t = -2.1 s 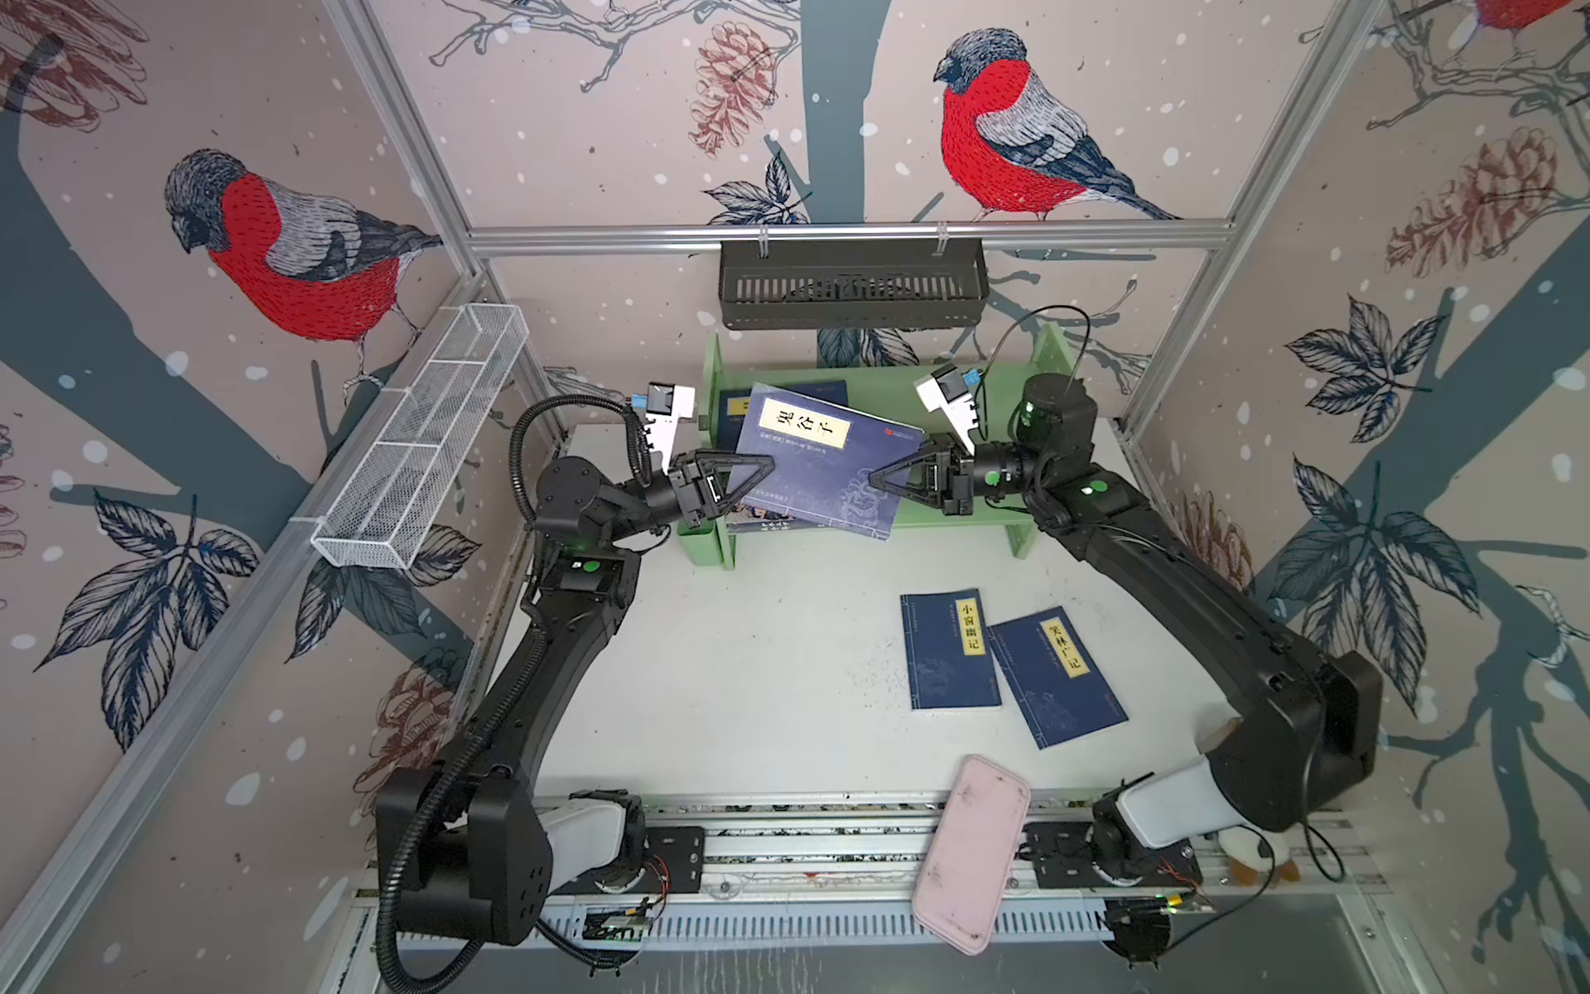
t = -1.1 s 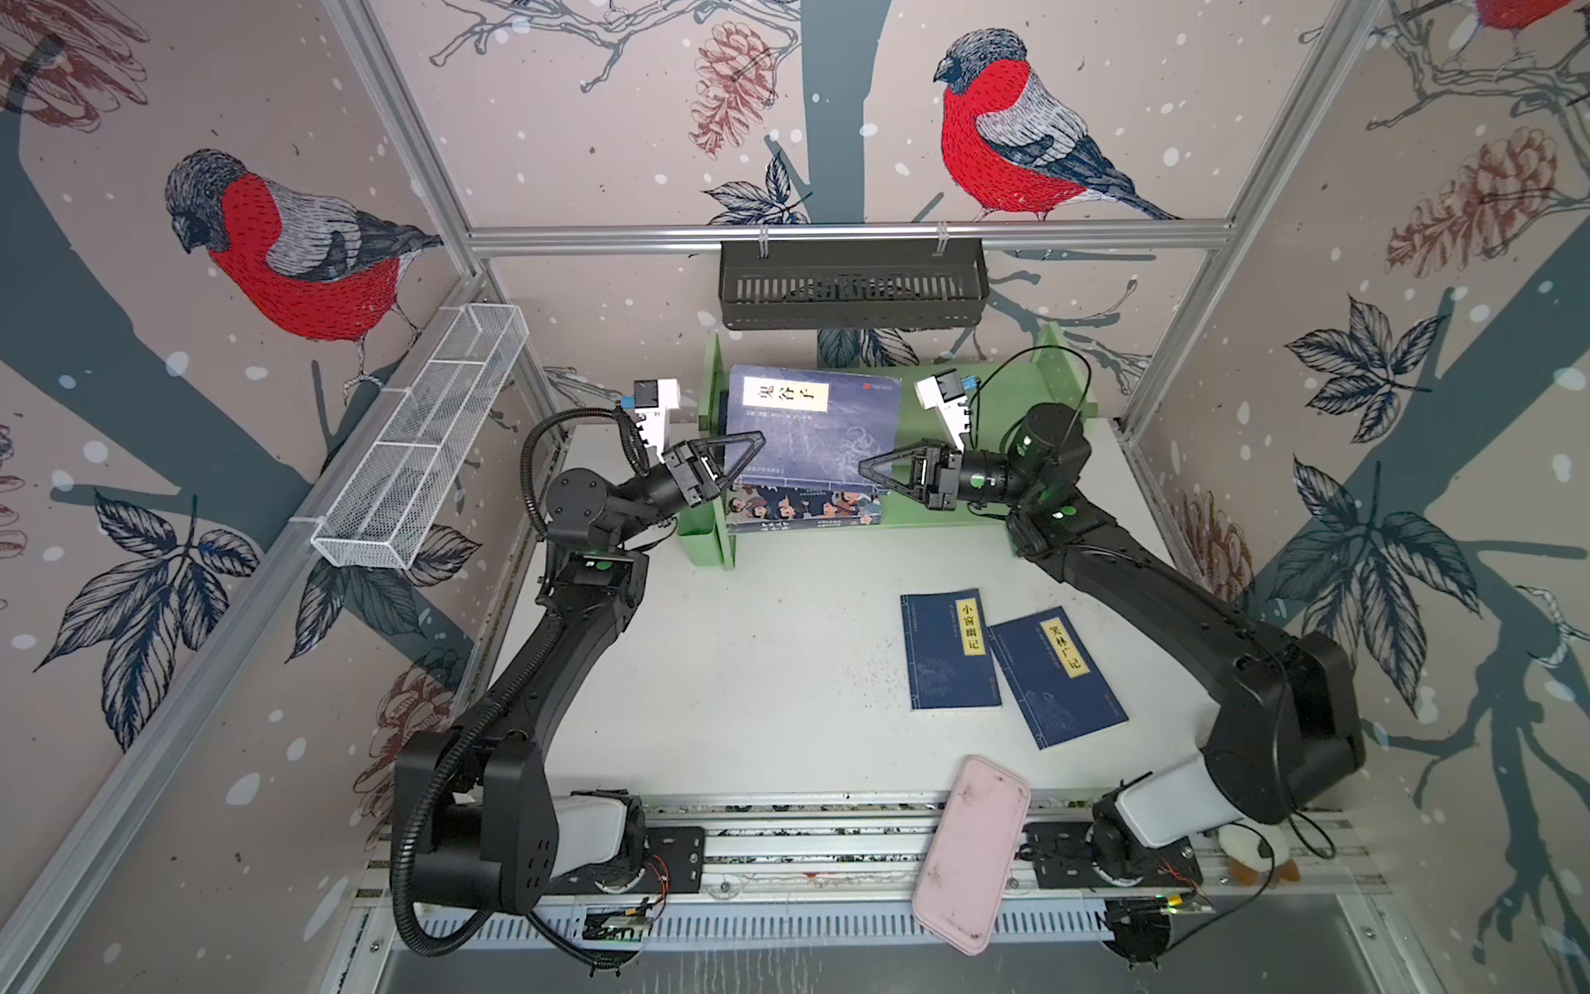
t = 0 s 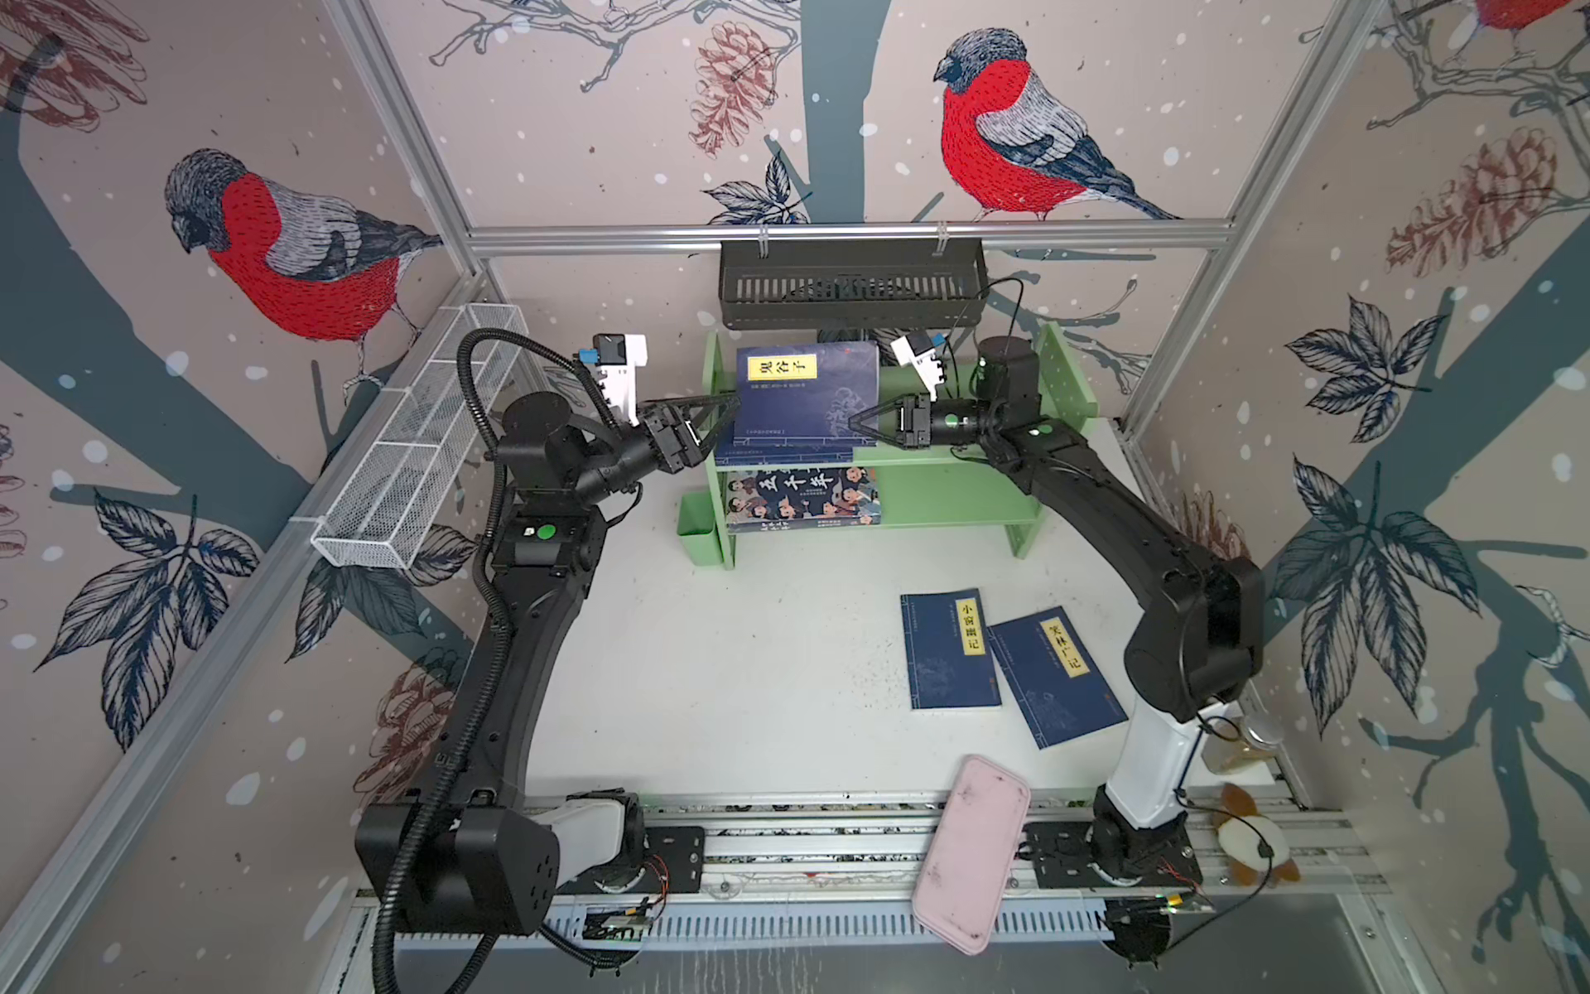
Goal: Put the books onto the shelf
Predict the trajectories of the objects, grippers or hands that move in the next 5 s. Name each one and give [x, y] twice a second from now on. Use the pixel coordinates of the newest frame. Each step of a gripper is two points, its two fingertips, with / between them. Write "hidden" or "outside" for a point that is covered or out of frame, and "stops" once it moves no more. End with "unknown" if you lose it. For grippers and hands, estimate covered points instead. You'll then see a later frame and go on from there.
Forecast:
robot's left gripper: [713, 399]/[736, 399] [718, 405]/[740, 406] [721, 410]/[742, 412] [721, 407]/[742, 408] [721, 406]/[741, 407] [709, 404]/[737, 409] [686, 431]/[726, 438] [687, 440]/[726, 446] [681, 446]/[721, 453] [681, 460]/[720, 475] [692, 459]/[722, 471]

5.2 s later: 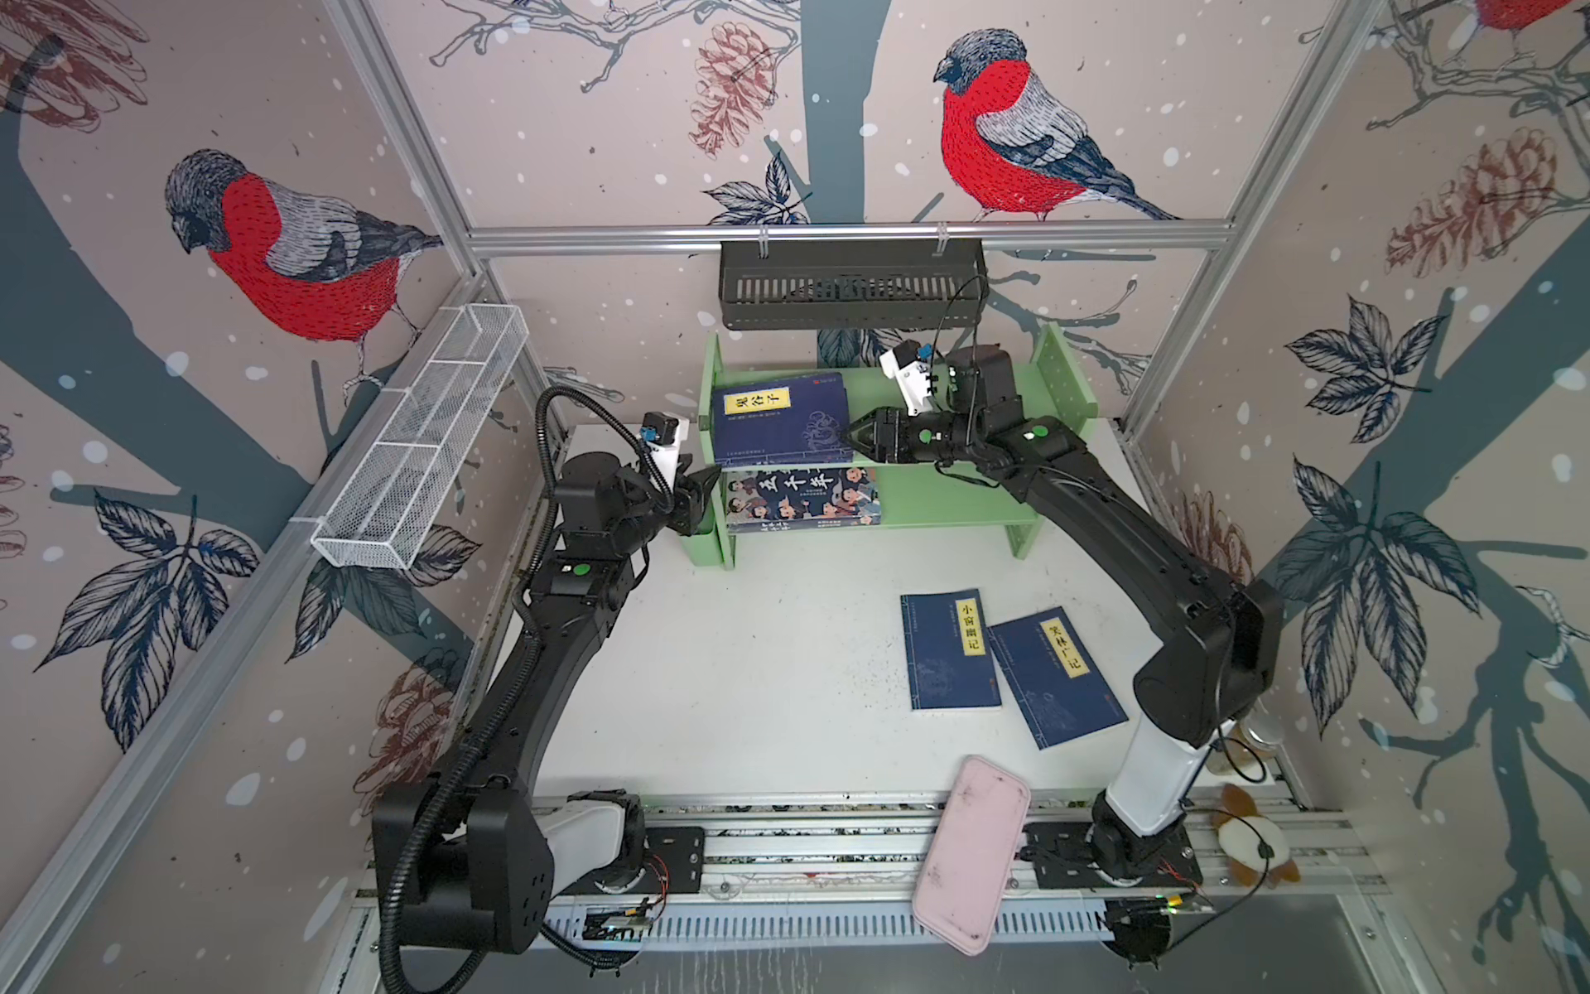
robot's left gripper: [693, 457]/[719, 468] [698, 457]/[717, 465] [701, 459]/[715, 465] [703, 459]/[715, 464] [686, 459]/[723, 474] [730, 553]/[759, 563] [744, 584]/[772, 592] [739, 590]/[770, 598] stops
robot's right gripper: [839, 435]/[857, 436] [838, 436]/[856, 436] [836, 435]/[855, 435] [836, 435]/[854, 435] [888, 449]/[911, 448] [946, 599]/[978, 603] [962, 613]/[995, 622] [978, 608]/[1011, 620] [978, 625]/[1010, 638] [963, 638]/[995, 648] [915, 645]/[947, 647]

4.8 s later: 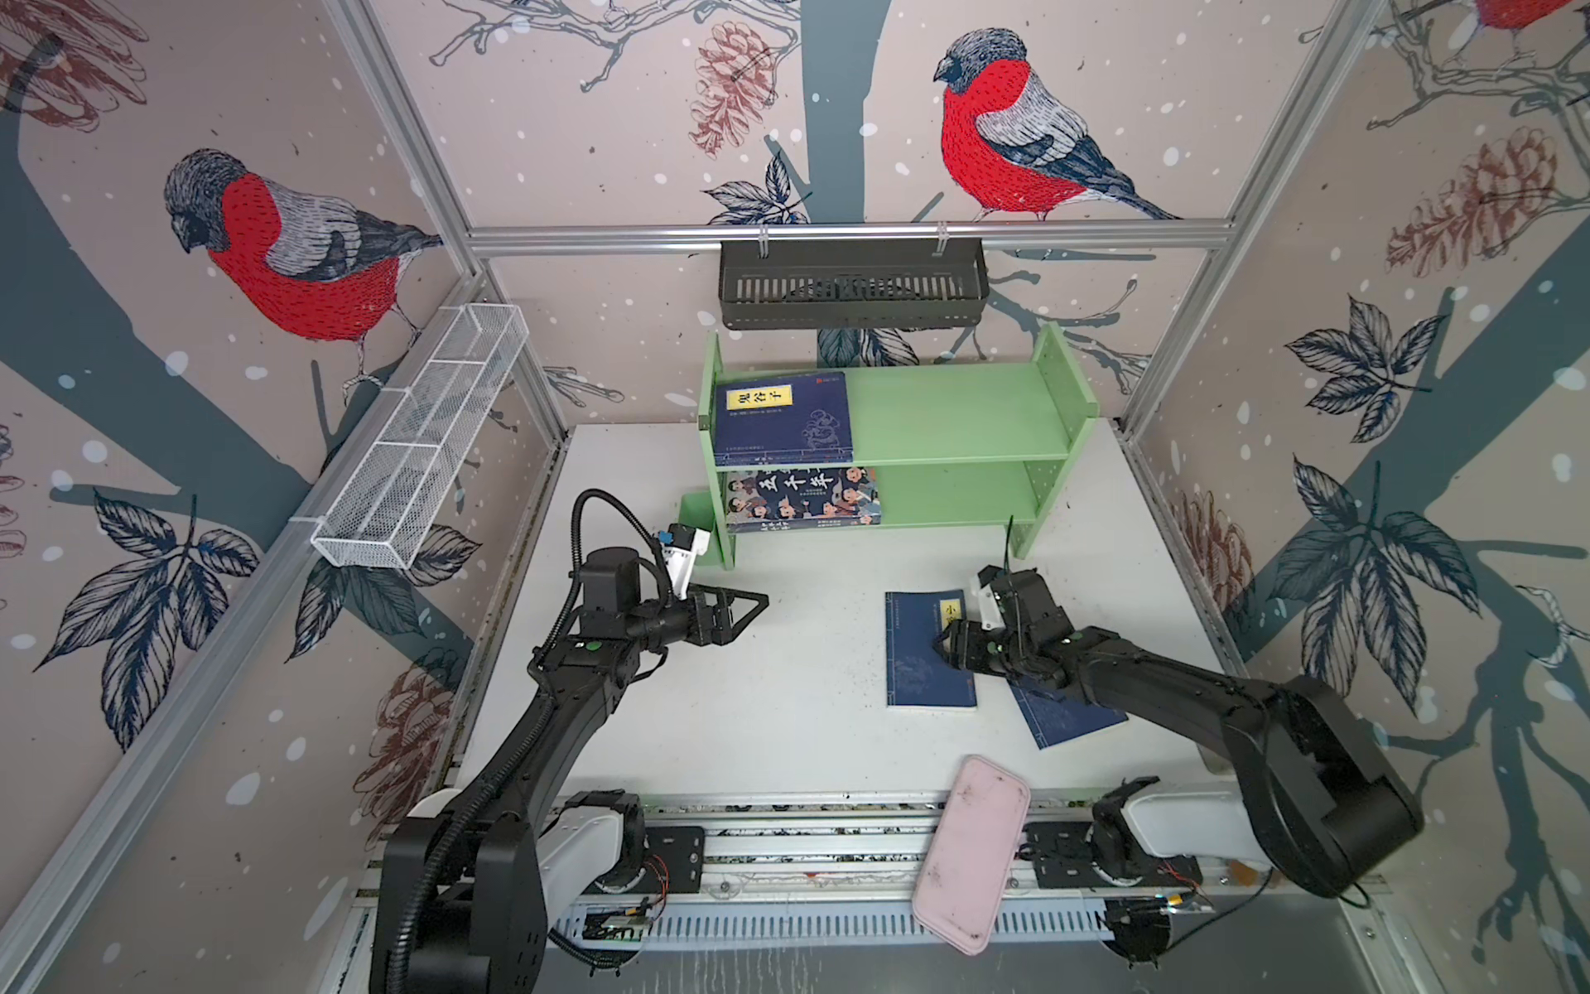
navy book with yellow label: [929, 649] [902, 646] [899, 646] [879, 650] [866, 655] [849, 654] [841, 654] [832, 654] [839, 635] [830, 614] [817, 616]
robot's left gripper: [735, 595]/[766, 600] [729, 597]/[763, 601] [731, 599]/[764, 603] [741, 616]/[773, 613] [750, 635]/[780, 631] [759, 645]/[786, 638] [774, 656]/[800, 649] [790, 659]/[814, 652] [767, 621]/[797, 625] [774, 618]/[791, 620] [787, 607]/[789, 607]
robot's right gripper: [935, 645]/[966, 650] [928, 631]/[961, 635] [906, 633]/[934, 636] [890, 648]/[915, 648] [884, 661]/[904, 661] [870, 654]/[884, 654] [855, 658]/[868, 659] [853, 657]/[861, 658] [867, 641]/[869, 641] [858, 607]/[859, 605] [840, 619]/[842, 615]

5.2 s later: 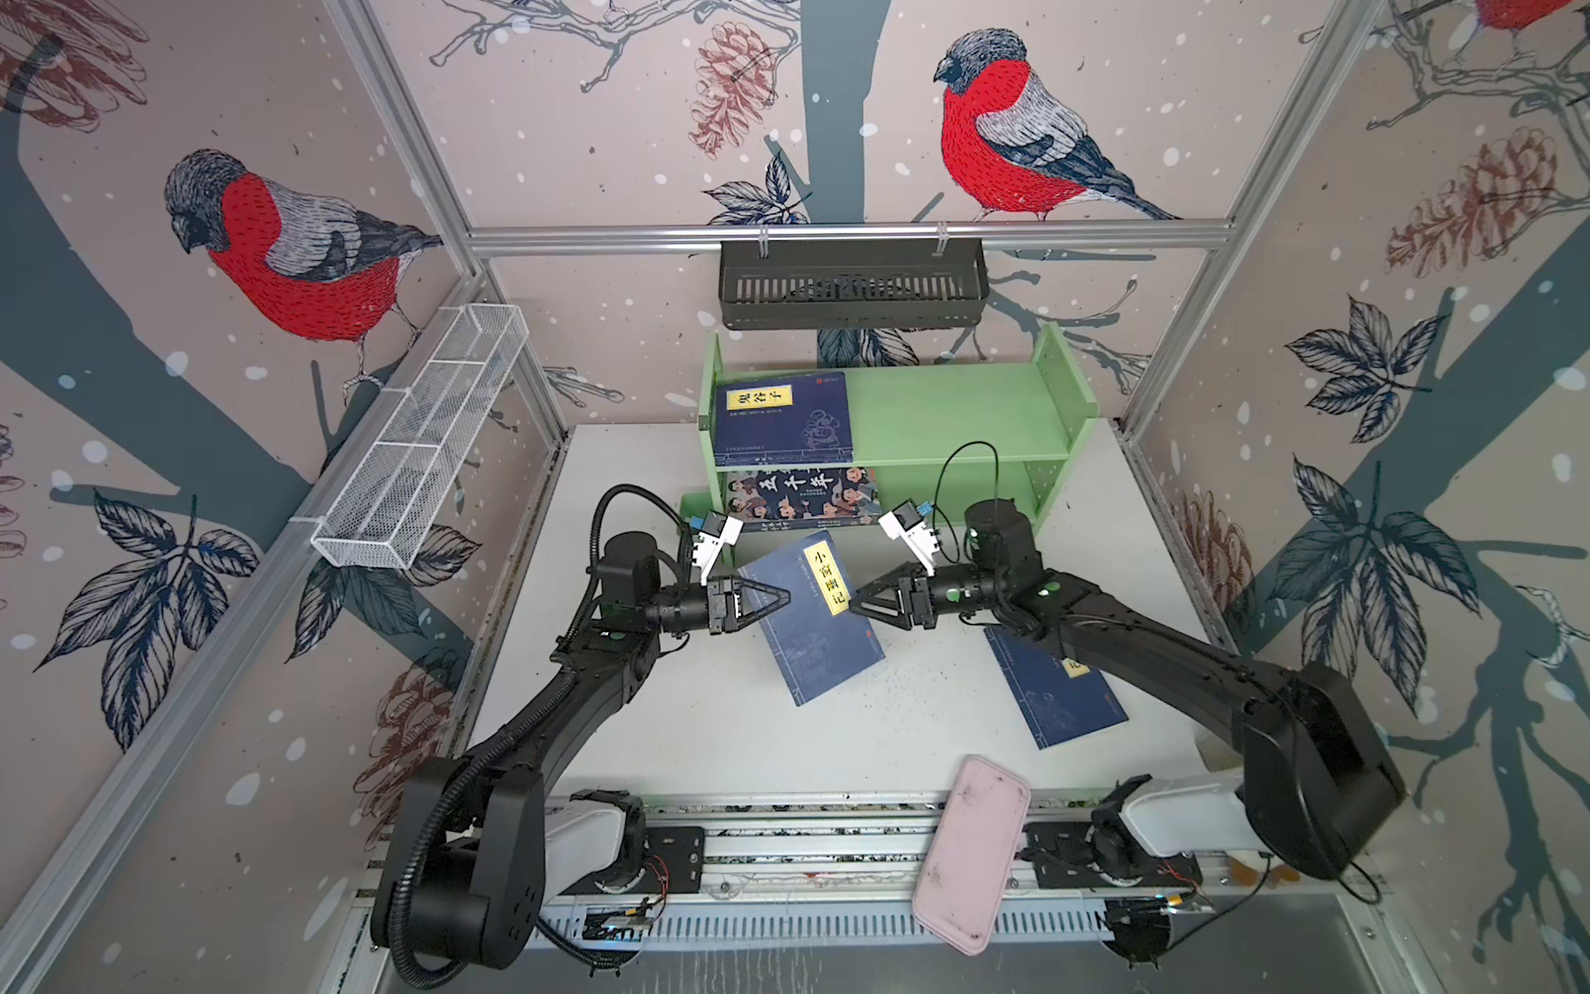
navy book with yellow label: [812, 616] [805, 534] [801, 468] [801, 450] [804, 455] [833, 451] [845, 472] [827, 484] [813, 466] [809, 447] [811, 415]
robot's left gripper: [788, 597]/[789, 597] [785, 525]/[787, 527] [773, 440]/[773, 440] [765, 441]/[765, 442] [771, 450]/[771, 450] [754, 458]/[762, 466] [762, 486]/[768, 500] [777, 502]/[777, 504] [764, 468]/[765, 469] [763, 467]/[763, 468] [718, 415]/[730, 423]
robot's right gripper: [851, 605]/[858, 596] [909, 547]/[918, 536] [889, 556]/[893, 540] [851, 534]/[852, 523] [827, 502]/[826, 496] [881, 474]/[881, 473] [887, 509]/[887, 506] [864, 523]/[863, 519] [886, 516]/[886, 507] [863, 490]/[863, 487] [874, 434]/[874, 433]

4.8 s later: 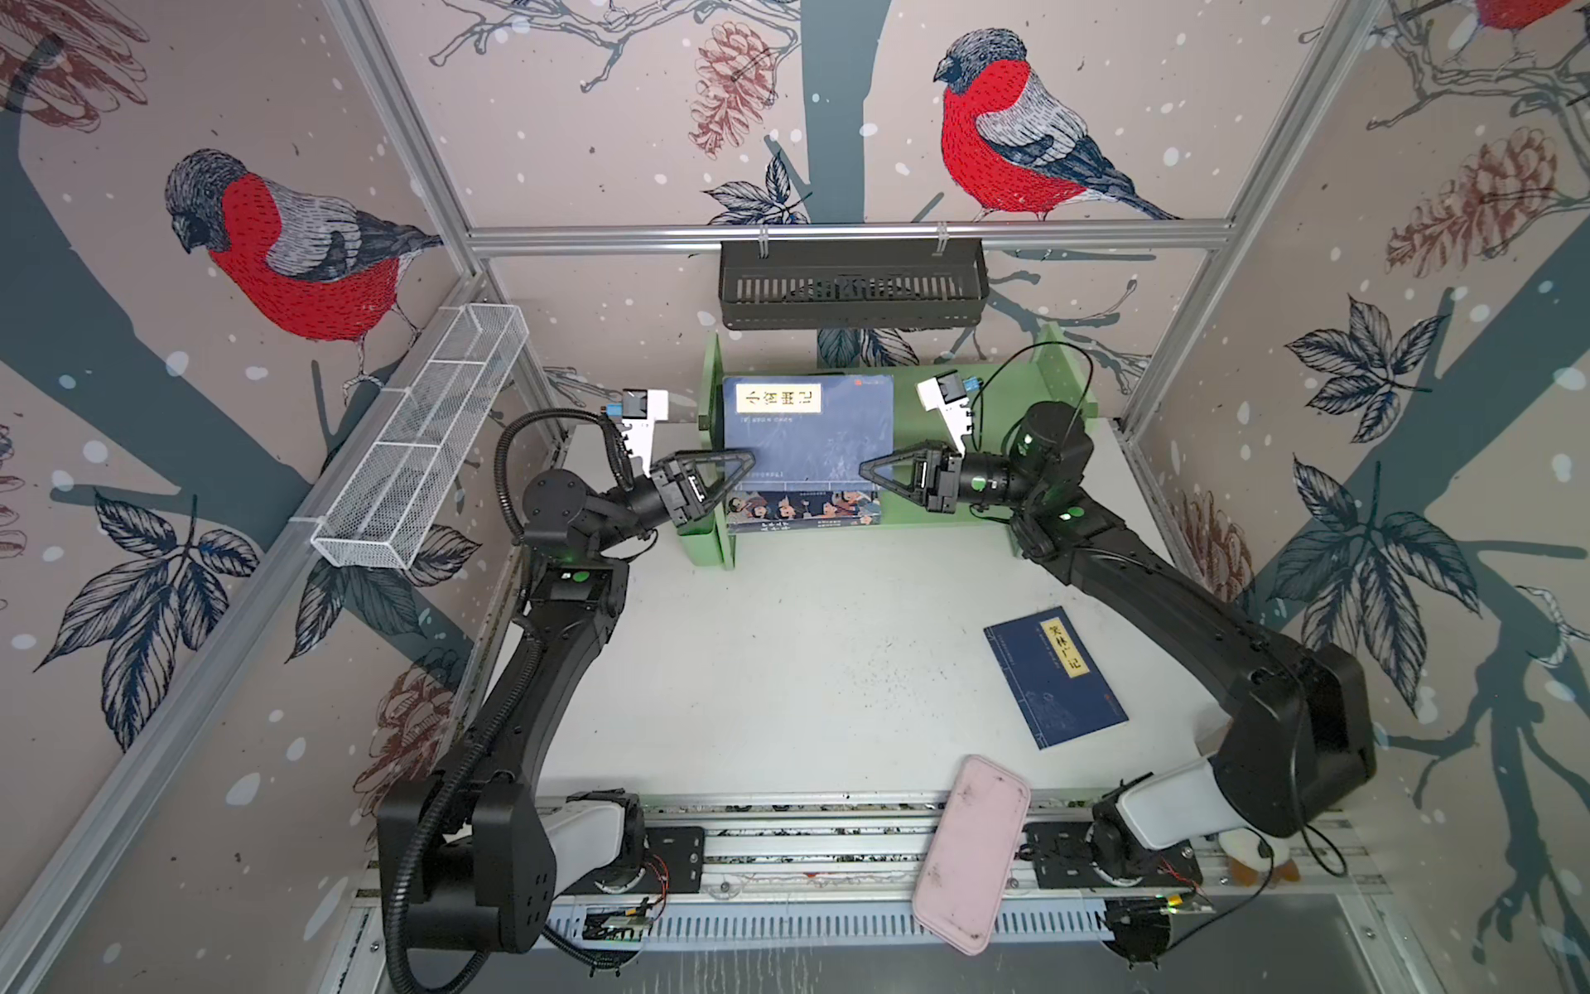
navy book with yellow label: [807, 432] [817, 390] [801, 400] [801, 410] [802, 413] [801, 413] [798, 413] [794, 415] stops
robot's left gripper: [746, 452]/[751, 456] [701, 406]/[726, 416] [703, 420]/[730, 427] [705, 425]/[731, 430] [704, 428]/[731, 435] [704, 432]/[732, 440] [704, 432]/[732, 440] [700, 432]/[730, 439] [676, 440]/[716, 457] [691, 464]/[728, 482] [699, 459]/[733, 477]
robot's right gripper: [862, 467]/[862, 466] [861, 421]/[862, 422] [843, 423]/[844, 424] [843, 418]/[854, 424] [866, 408]/[883, 413] [857, 410]/[867, 413] [854, 413]/[858, 415] [843, 415]/[855, 418] [864, 411]/[876, 413] [852, 419]/[860, 421] [847, 416]/[854, 418]

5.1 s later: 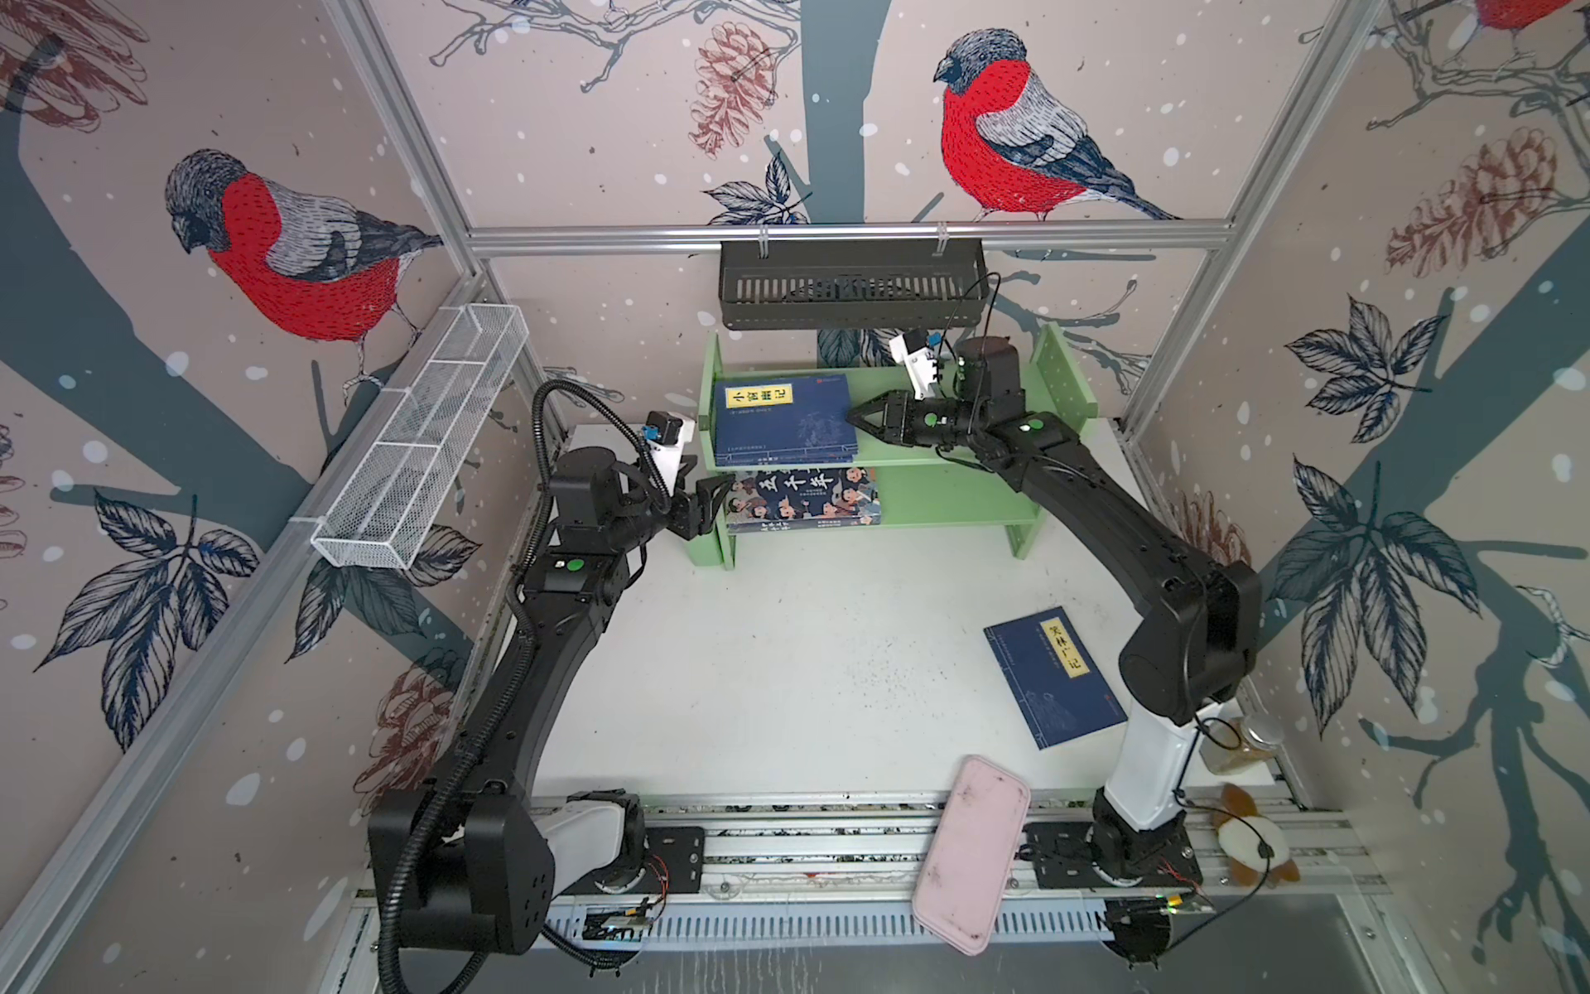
robot's left gripper: [698, 459]/[733, 477] [695, 455]/[726, 469] [698, 452]/[723, 464] [703, 455]/[720, 462] [704, 454]/[721, 461] [703, 453]/[721, 461] [704, 454]/[719, 460] [704, 453]/[717, 459] [693, 449]/[725, 463] [705, 490]/[741, 506] [740, 540]/[765, 541]
robot's right gripper: [846, 415]/[852, 417] [843, 414]/[850, 416] [843, 414]/[851, 415] [871, 442]/[886, 441] [848, 460]/[869, 452] [848, 458]/[869, 450] [848, 454]/[867, 446] [846, 454]/[865, 446] [852, 459]/[874, 450] [966, 529]/[1001, 531] [1070, 591]/[1111, 618]

